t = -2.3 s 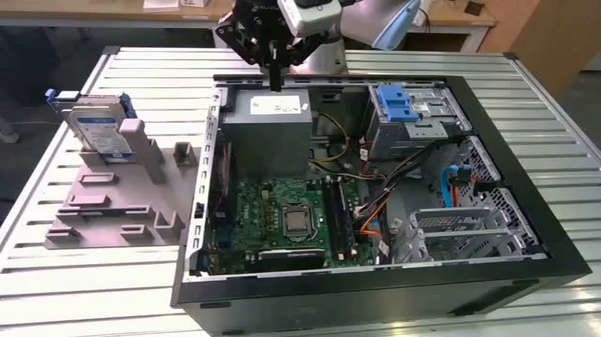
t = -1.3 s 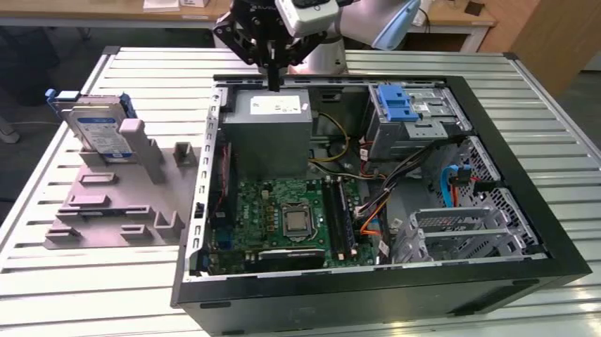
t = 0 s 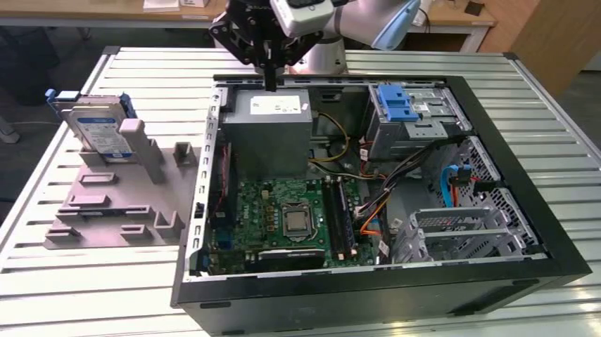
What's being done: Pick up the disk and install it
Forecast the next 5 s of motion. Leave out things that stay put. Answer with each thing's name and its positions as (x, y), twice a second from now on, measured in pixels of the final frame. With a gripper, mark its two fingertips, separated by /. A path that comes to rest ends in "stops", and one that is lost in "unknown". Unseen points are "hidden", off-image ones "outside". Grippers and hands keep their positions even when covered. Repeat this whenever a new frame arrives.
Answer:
gripper: (274, 89)/(273, 89) (271, 89)/(271, 89) (267, 88)/(266, 88) (263, 87)/(263, 87) (260, 86)/(259, 86) (251, 85)/(250, 85) (244, 85)/(244, 85) (244, 85)/(243, 85) (240, 85)/(240, 85) (233, 84)/(233, 84) (228, 83)/(227, 83)

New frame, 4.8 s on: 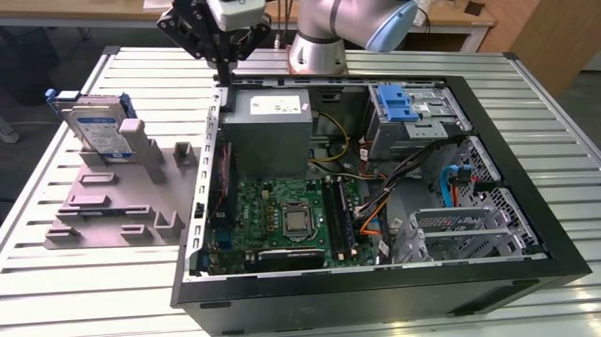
gripper: (230, 84)/(229, 84) (224, 83)/(224, 83) (224, 83)/(223, 83) (223, 83)/(223, 83) (218, 83)/(218, 83) (214, 82)/(213, 82) (210, 81)/(209, 81) (206, 81)/(205, 81) (202, 81)/(201, 81) (197, 81)/(197, 80) (192, 79)/(192, 79)

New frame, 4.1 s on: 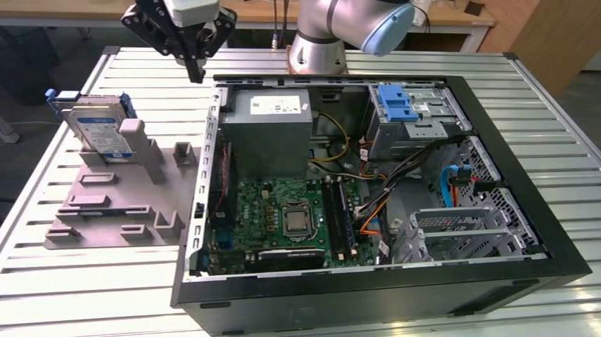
gripper: (201, 81)/(200, 81) (196, 80)/(196, 80) (192, 79)/(191, 78) (187, 75)/(186, 75) (179, 75)/(179, 75) (172, 74)/(171, 74) (166, 74)/(166, 74) (166, 74)/(166, 74) (163, 74)/(163, 74) (156, 73)/(155, 73) (144, 70)/(144, 70)

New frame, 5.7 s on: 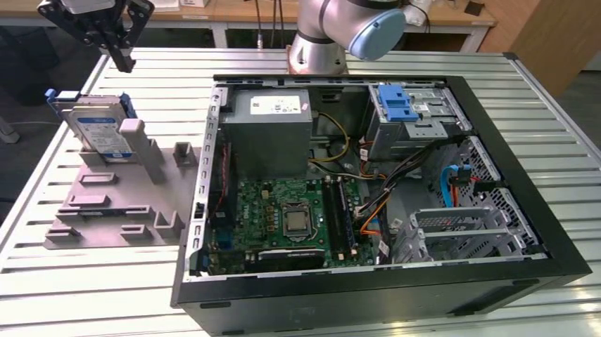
gripper: (131, 70)/(130, 70) (130, 70)/(130, 70) (125, 70)/(124, 70) (114, 71)/(114, 71) (102, 71)/(102, 71) (91, 71)/(91, 71) (83, 71)/(82, 71) (75, 71)/(75, 71) stops

